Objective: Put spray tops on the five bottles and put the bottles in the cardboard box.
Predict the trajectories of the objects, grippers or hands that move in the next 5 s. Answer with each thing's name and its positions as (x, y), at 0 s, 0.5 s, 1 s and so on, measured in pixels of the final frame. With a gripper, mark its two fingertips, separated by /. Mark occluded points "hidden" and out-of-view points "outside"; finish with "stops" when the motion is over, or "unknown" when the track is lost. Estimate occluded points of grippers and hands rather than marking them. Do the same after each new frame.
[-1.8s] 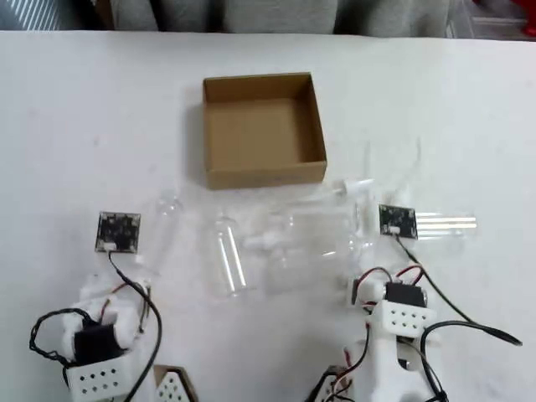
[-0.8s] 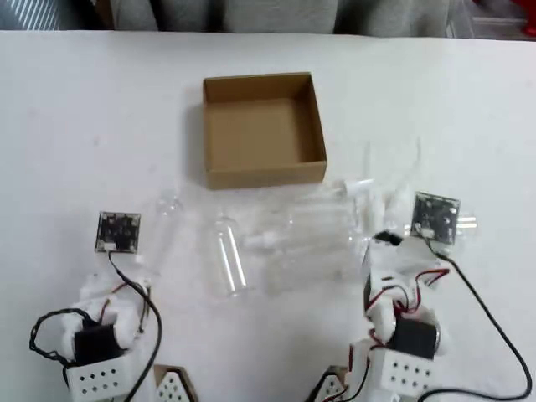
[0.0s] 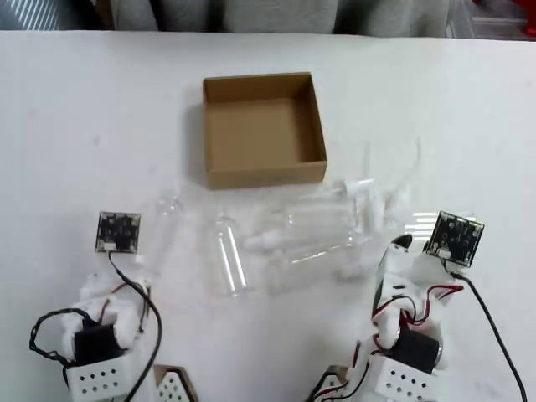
clear plastic bottle: (159, 237) (159, 237) (159, 237) (159, 237) (159, 237) (159, 237) (151, 229) (143, 222) (138, 219) (136, 219) (131, 216)
left gripper: (122, 277)/(132, 279) (100, 236)/(122, 235) (78, 194)/(111, 191) (129, 211)/(174, 214) (145, 222)/(189, 227) (149, 222)/(188, 228) (139, 217)/(176, 222) (129, 213)/(166, 216) (125, 211)/(161, 214) (123, 210)/(159, 213) (118, 208)/(155, 210)
right gripper: (410, 234)/(429, 241) (410, 235)/(428, 242) (410, 236)/(428, 243) (410, 236)/(428, 243) (410, 236)/(428, 243) (410, 238)/(426, 244) (386, 242)/(410, 242) (355, 239)/(382, 227) (311, 244)/(328, 220) (277, 266)/(281, 240) (265, 268)/(264, 240)

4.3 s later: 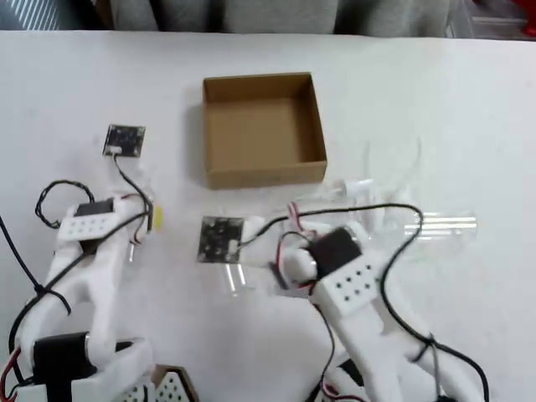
clear plastic bottle: (138, 219) (133, 217) (128, 215) (132, 214) (137, 213) (139, 211) stops
right gripper: (282, 265)/(287, 240) (270, 267)/(271, 240) (257, 270)/(255, 240) (263, 264)/(261, 235) (269, 259)/(268, 229) (272, 257)/(269, 227) (270, 260)/(262, 229) (268, 256)/(262, 230) (268, 250)/(263, 231) (273, 219)/(274, 202) (277, 187)/(286, 173)

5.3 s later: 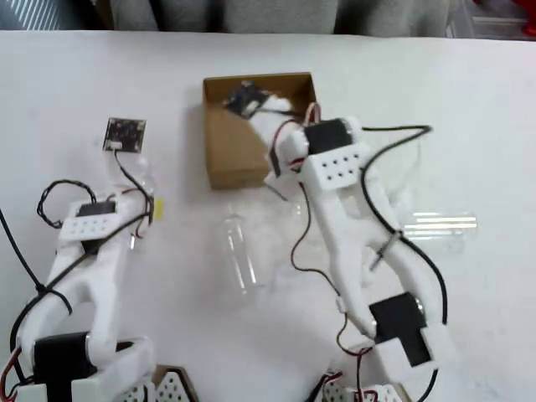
clear plastic bottle: (140, 209) (140, 209) (140, 209) (157, 175) (164, 149) (174, 147) (188, 157) (203, 167) (196, 197) (176, 240) (174, 253)
white spray top: hidden hidden hidden (348, 157) (350, 142) (325, 115) (284, 83) (243, 51) (255, 71) (304, 124) (327, 149)
left gripper: (125, 202)/(162, 206) (125, 202)/(162, 206) (125, 202)/(162, 206) (146, 158)/(188, 162) (153, 142)/(195, 145) (163, 145)/(203, 148) (177, 154)/(216, 159) (191, 164)/(229, 169) (183, 191)/(220, 195) (160, 229)/(198, 232) (158, 242)/(205, 246)
right gripper: (280, 168)/(292, 155) (309, 176)/(325, 167) (339, 184)/(358, 179) (340, 168)/(362, 165) (333, 147)/(366, 145) (305, 120)/(343, 116) (264, 88)/(301, 82) (223, 56)/(259, 47) (236, 78)/(271, 67) (286, 135)/(318, 125) (313, 159)/(341, 152)

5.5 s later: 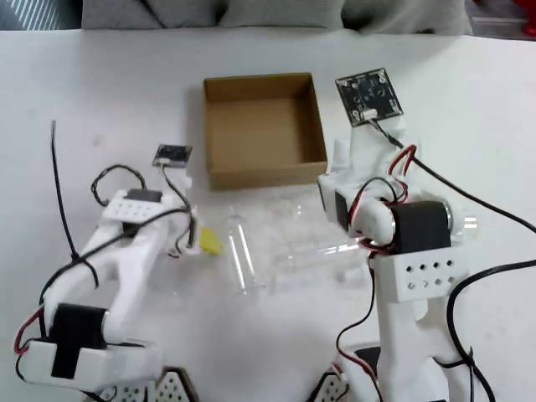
clear plastic bottle: (180, 255) (180, 253) (184, 252) (187, 252) (189, 251) (191, 251) (194, 249) (197, 248) (199, 246) (199, 244) (187, 222)
clear plastic bottle: (239, 251) (240, 251) (240, 251) (244, 251) (251, 249) (258, 248) (260, 248) (260, 248) (256, 247) (253, 247) (251, 247)
left gripper: (163, 245)/(221, 252) (162, 230)/(208, 236) (169, 230)/(209, 236) (175, 231)/(218, 241) (177, 230)/(229, 244) (180, 229)/(241, 248) (185, 232)/(240, 249) (189, 237)/(234, 250) (192, 236)/(231, 248) (191, 233)/(229, 245) (178, 205)/(218, 213)

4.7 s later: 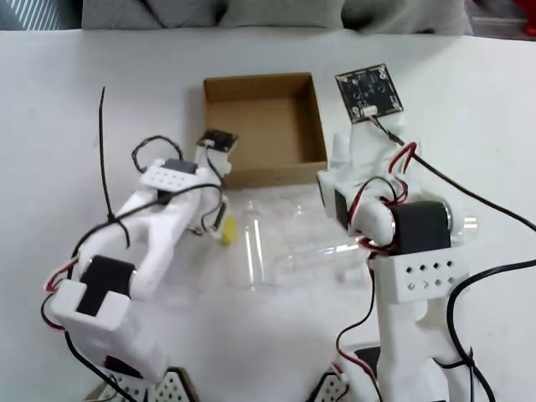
clear plastic bottle: (198, 243) (177, 204) (168, 184) (195, 181) (211, 182) (212, 187) (212, 191) stops
white spray top: (340, 157) (338, 152) (312, 118) (296, 71) (264, 42) (205, 55) (192, 68) (193, 76) (196, 81) (205, 115) (213, 139)
left gripper: (190, 232)/(228, 245) (168, 181)/(209, 186) (165, 160)/(206, 165) (187, 157)/(232, 163) (201, 158)/(248, 165) (201, 164)/(248, 171) stops
right gripper: (328, 167)/(354, 161) (324, 162)/(352, 155) (295, 130)/(327, 121) (271, 79)/(314, 68) (237, 50)/(282, 35) (185, 66)/(221, 48) (176, 79)/(210, 61) (178, 87)/(210, 70) (178, 92)/(213, 78) (189, 126)/(220, 112) (198, 148)/(227, 135)

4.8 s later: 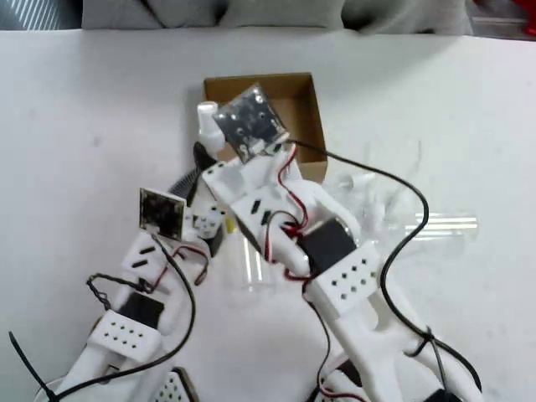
clear plastic bottle: (212, 193) (212, 193) (212, 193) (212, 193) (212, 193) (212, 193) (212, 193) (212, 193) (212, 193) (208, 179) (194, 137)
white spray top: (212, 133) (214, 147) (209, 152) (214, 157) (213, 157) (213, 156) (213, 157) (214, 158) (214, 160) (207, 147) (187, 97)
left gripper: (203, 166)/(249, 174) (203, 166)/(249, 174) (203, 166)/(249, 174) (203, 166)/(249, 174) (203, 166)/(249, 174) (203, 166)/(249, 174) (203, 166)/(249, 174) (203, 166)/(249, 174) (203, 167)/(249, 175) (194, 152)/(243, 158) (172, 103)/(230, 104)
right gripper: (197, 142)/(226, 130) (200, 157)/(229, 144) (194, 161)/(224, 147) (200, 169)/(229, 154) (202, 144)/(228, 129) (203, 119)/(228, 105) (211, 112)/(237, 99) (224, 118)/(252, 106) (253, 121)/(284, 111) (350, 139)/(380, 135) (384, 186)/(410, 183)

